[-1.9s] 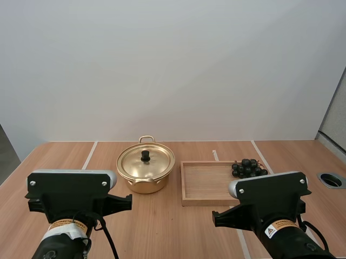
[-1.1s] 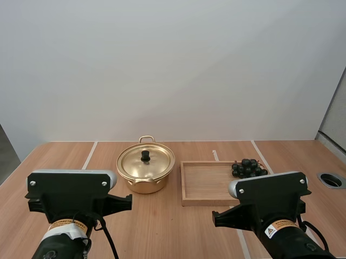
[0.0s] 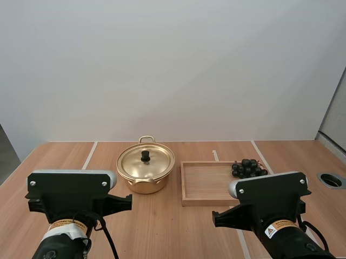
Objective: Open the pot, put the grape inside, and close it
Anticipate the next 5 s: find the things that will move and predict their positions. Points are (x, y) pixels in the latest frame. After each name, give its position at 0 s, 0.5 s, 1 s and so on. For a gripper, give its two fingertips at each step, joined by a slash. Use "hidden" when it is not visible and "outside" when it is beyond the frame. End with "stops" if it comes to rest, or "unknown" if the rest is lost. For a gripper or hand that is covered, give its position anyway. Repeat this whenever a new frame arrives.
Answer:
robot's left gripper: (95, 176)/(95, 176) (95, 176)/(95, 176) (92, 163)/(92, 163) (84, 121)/(84, 121) (98, 124)/(98, 124) (100, 115)/(100, 115) (106, 111)/(106, 111) (114, 113)/(139, 129) (133, 137)/(153, 151) (139, 133)/(159, 142) (138, 144)/(157, 153)
robot's right gripper: (242, 191)/(242, 191) (242, 191)/(242, 191) (243, 182)/(243, 182) (248, 129)/(248, 129) (238, 128)/(238, 128) (241, 132)/(241, 132) (252, 123)/(252, 123) (243, 128)/(272, 114) (243, 128)/(272, 114) (244, 133)/(273, 119) (244, 133)/(274, 119)

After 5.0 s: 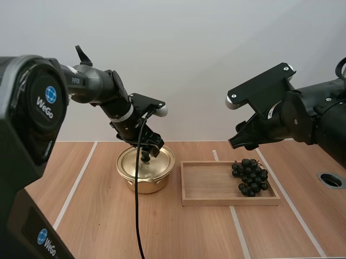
gold pot lid with black knob: (146, 161) (146, 161) (146, 161) (146, 159) (145, 143) (141, 112) (137, 97) (136, 94) stops
robot's left gripper: (138, 144)/(157, 153) (138, 148)/(157, 156) (141, 150)/(152, 154) (142, 150)/(149, 153) (142, 131)/(150, 134) (139, 98)/(147, 102) (131, 83)/(140, 88) (131, 80)/(140, 85) stops
robot's right gripper: (244, 133)/(274, 119) (244, 133)/(274, 119) (244, 133)/(274, 119) (244, 133)/(274, 119) (244, 133)/(274, 119) (237, 145)/(264, 133) (236, 144)/(260, 136) (235, 156)/(258, 149) (233, 168)/(255, 161) (237, 175)/(260, 168) (237, 179)/(258, 173)

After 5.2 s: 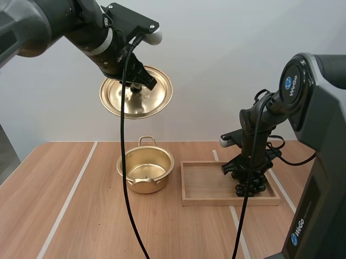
gold pot lid with black knob: (136, 92) (136, 90) (134, 46) (124, 17) (115, 0) stops
bunch of dark grapes: (249, 179) (249, 178) (250, 150) (229, 128) (199, 115) (161, 125) (152, 144) (150, 154) (147, 161) (147, 164) (148, 165)
robot's left gripper: (131, 77)/(140, 83) (131, 77)/(140, 82) (127, 32)/(137, 38) outside outside stops
robot's right gripper: (238, 179)/(257, 173) (240, 176)/(254, 172) (243, 144)/(256, 140) (242, 111)/(256, 107) (190, 107)/(203, 104) (153, 117)/(166, 112) (145, 136)/(156, 130) (144, 145)/(154, 139) (138, 156)/(149, 150) (140, 164)/(150, 158) (142, 169)/(151, 162)

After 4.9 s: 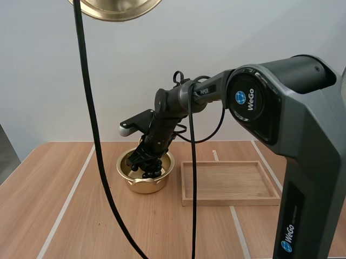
gold pot lid with black knob: (115, 0) (115, 0) (115, 0) (115, 0) (115, 0) (116, 1) (120, 8) (124, 14) (130, 43) (137, 95) (141, 129)
robot's left gripper: outside outside outside outside outside outside outside outside (121, 30)/(134, 35) (130, 85)/(140, 88) (136, 118)/(145, 121)
robot's right gripper: (141, 166)/(151, 160) (142, 172)/(151, 166) (142, 172)/(151, 166) (138, 178)/(155, 167) (134, 170)/(151, 158) (128, 156)/(147, 144) (137, 130)/(157, 116) (195, 97)/(201, 94) (241, 89)/(242, 89) (246, 115)/(246, 115) (244, 112)/(244, 112)

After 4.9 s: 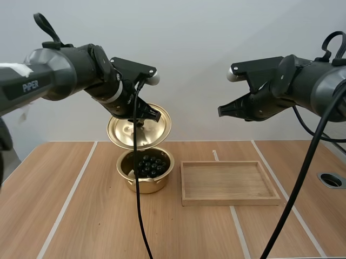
gold pot lid with black knob: (139, 127) (149, 138) (145, 147) (144, 153) (143, 160) (144, 160) stops
robot's left gripper: (134, 115)/(143, 117) (143, 127)/(151, 130) (141, 137)/(149, 139) (139, 143)/(147, 146) (139, 150)/(147, 152) (139, 151)/(147, 154) (140, 151)/(148, 153) (140, 151)/(148, 154) (137, 157)/(155, 163) (137, 139)/(157, 146) (132, 58)/(156, 67)

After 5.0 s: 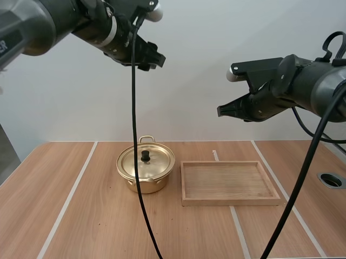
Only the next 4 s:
robot's left gripper: (131, 54)/(155, 63) (120, 33)/(121, 33) (112, 29)/(112, 29) (106, 87)/(107, 87) (101, 128)/(101, 128) (104, 166)/(105, 166) (108, 184)/(108, 184) (103, 183)/(103, 183) (100, 182)/(100, 182)
robot's right gripper: (243, 112)/(243, 112) (242, 113)/(242, 113) (240, 99)/(240, 99) (248, 96)/(248, 96) (251, 127)/(251, 127) (248, 159)/(248, 159) (245, 180)/(245, 179) stops

